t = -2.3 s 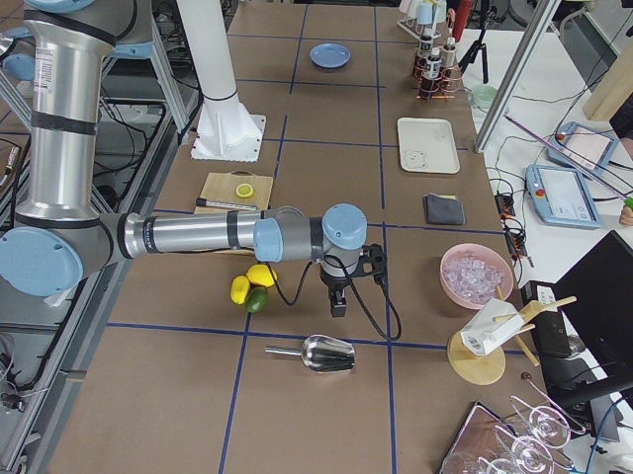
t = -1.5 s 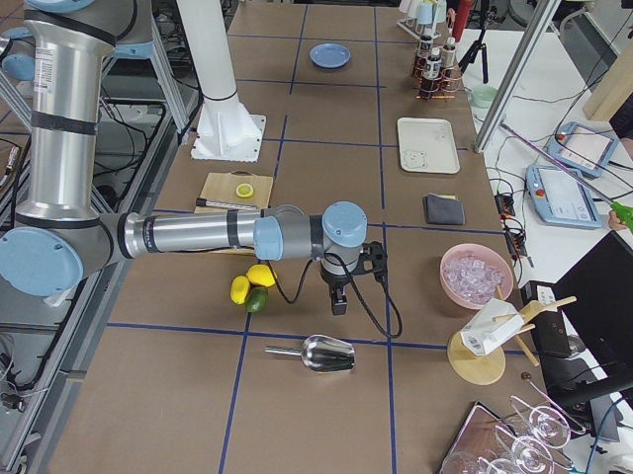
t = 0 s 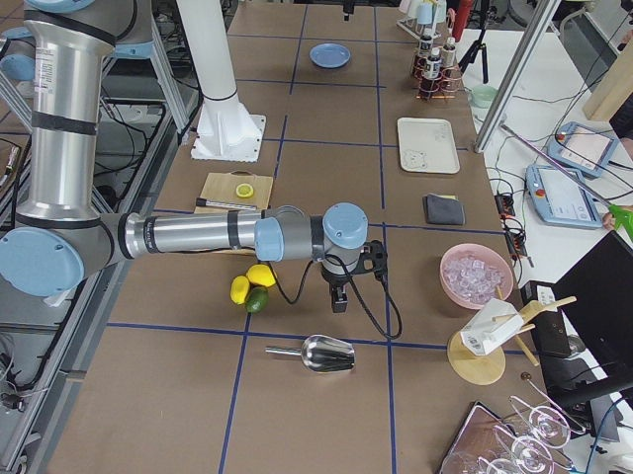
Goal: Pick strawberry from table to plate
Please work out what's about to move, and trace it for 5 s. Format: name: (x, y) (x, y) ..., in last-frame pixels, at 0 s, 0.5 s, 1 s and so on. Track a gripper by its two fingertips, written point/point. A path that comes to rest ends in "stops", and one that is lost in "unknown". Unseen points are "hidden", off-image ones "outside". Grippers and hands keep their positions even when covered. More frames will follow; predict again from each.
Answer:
blue plate: (329, 55) (329, 55) (329, 56) (329, 56) (332, 63) (337, 76) (343, 90) (343, 111) (343, 130) (342, 136) (341, 139)
robot's left gripper: (349, 16)/(344, 22) (342, 34)/(337, 40) (337, 44)/(332, 50) (335, 49)/(332, 52) (334, 51)/(334, 51) (340, 51)/(340, 52) (342, 79)/(342, 79) (337, 113)/(337, 114) (334, 126)/(335, 126) (334, 126)/(334, 127) (333, 120)/(335, 123)
robot's right gripper: (332, 273)/(336, 305) (332, 273)/(336, 305) (332, 273)/(336, 305) (332, 272)/(337, 305) (332, 271)/(337, 304) (333, 269)/(338, 302) (333, 268)/(338, 301) (333, 268)/(338, 301) (333, 268)/(338, 300) (334, 267)/(339, 299) (335, 255)/(340, 286)

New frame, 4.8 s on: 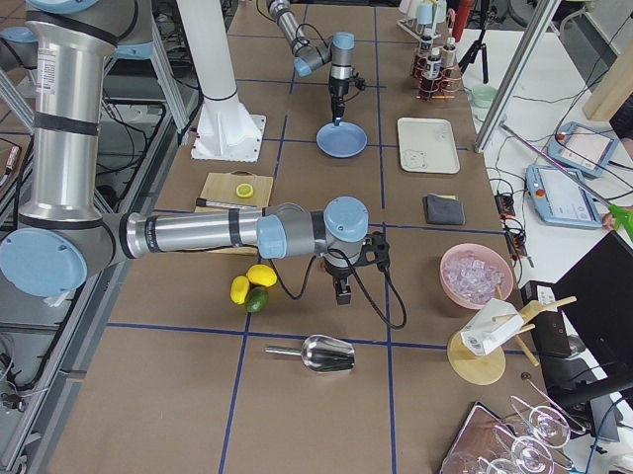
red strawberry: hidden hidden hidden (326, 266) (326, 266) (327, 257) (330, 238) (335, 181) (339, 145) (340, 133) (341, 136)
robot's left gripper: (333, 124)/(335, 126) (336, 113)/(338, 116) (347, 91)/(349, 93) (350, 85)/(352, 87) (350, 85)/(352, 87) (350, 84)/(352, 86) (349, 82)/(351, 84) (348, 64)/(348, 66) (348, 50)/(348, 53) stops
robot's right gripper: (335, 263)/(341, 294) (334, 247)/(336, 275) (328, 250)/(328, 275) (324, 254)/(323, 278) (324, 257)/(324, 277) (325, 260)/(325, 269) (334, 231)/(334, 240) (341, 178)/(340, 186) (339, 136)/(336, 143) (343, 133)/(340, 139) (344, 138)/(341, 143)

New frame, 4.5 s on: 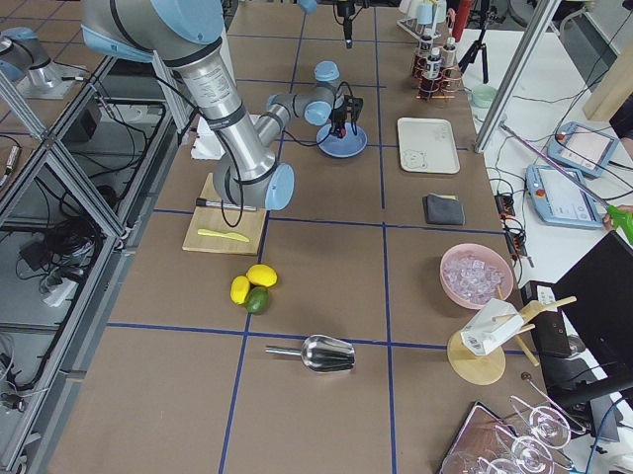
robot's left gripper: (348, 48)/(348, 51) (348, 48)/(348, 51) (348, 48)/(348, 50) (348, 48)/(348, 50) (348, 48)/(348, 51) (348, 46)/(347, 49) (348, 27)/(344, 30) outside/(349, 5) outside outside outside
robot's right gripper: (343, 133)/(340, 139) (344, 138)/(341, 143) (343, 140)/(341, 145) (343, 140)/(340, 146) (344, 133)/(337, 148) (349, 134)/(342, 152) (361, 174)/(358, 197) (355, 241)/(361, 269) (345, 261)/(351, 292) (345, 261)/(348, 292) (343, 263)/(346, 294)

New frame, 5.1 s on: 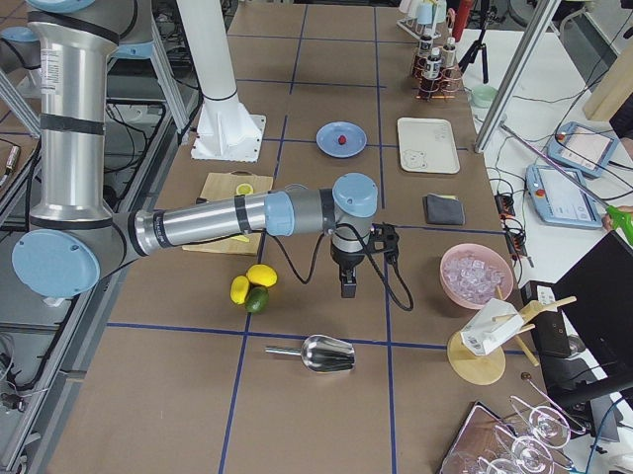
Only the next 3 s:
robot's right gripper: (343, 263)/(346, 294) (343, 263)/(345, 294) (343, 263)/(345, 294) (342, 262)/(345, 294) (342, 261)/(345, 293) (339, 264)/(342, 295) (328, 275)/(331, 308)

